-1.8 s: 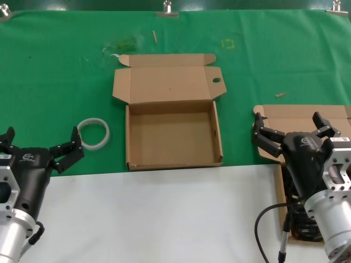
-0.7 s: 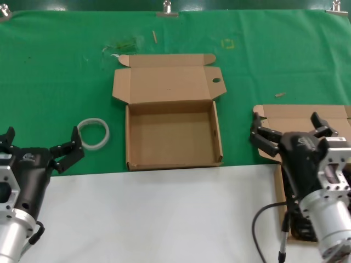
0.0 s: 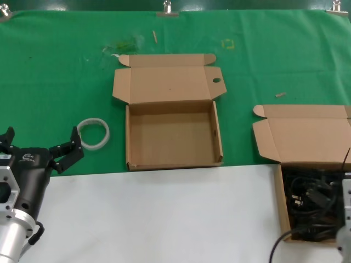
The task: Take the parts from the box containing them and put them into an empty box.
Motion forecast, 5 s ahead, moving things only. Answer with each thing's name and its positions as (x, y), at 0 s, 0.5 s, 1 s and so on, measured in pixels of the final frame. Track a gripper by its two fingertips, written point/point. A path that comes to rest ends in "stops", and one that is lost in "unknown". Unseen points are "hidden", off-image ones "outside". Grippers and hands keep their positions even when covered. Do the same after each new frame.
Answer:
bundled black power cord: (336, 193) (336, 193) (336, 193) (336, 193) (336, 193) (336, 193) (336, 193) (336, 192) (336, 190) (336, 188) (338, 183)
robot's right gripper: (321, 177)/outside (342, 199)/outside outside outside (335, 185)/outside (280, 192)/(327, 166) (319, 198)/outside (331, 199)/outside (345, 200)/outside outside outside

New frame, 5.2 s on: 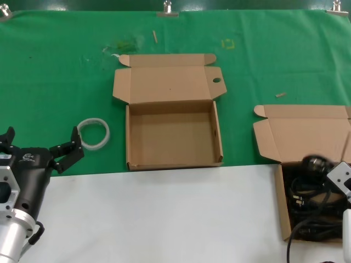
bundled black power cord: (339, 181) (326, 152) (253, 117) (187, 105) (188, 116) (190, 133) (190, 137) stops
robot's right gripper: outside (349, 174)/outside (236, 120)/(244, 115) (184, 121)/(191, 115) (187, 125)/(195, 119) (184, 128)/(199, 116) (184, 129)/(219, 108) (200, 117)/(249, 101) (216, 108)/(273, 100) (231, 105)/(288, 104) (242, 108)/(297, 113)

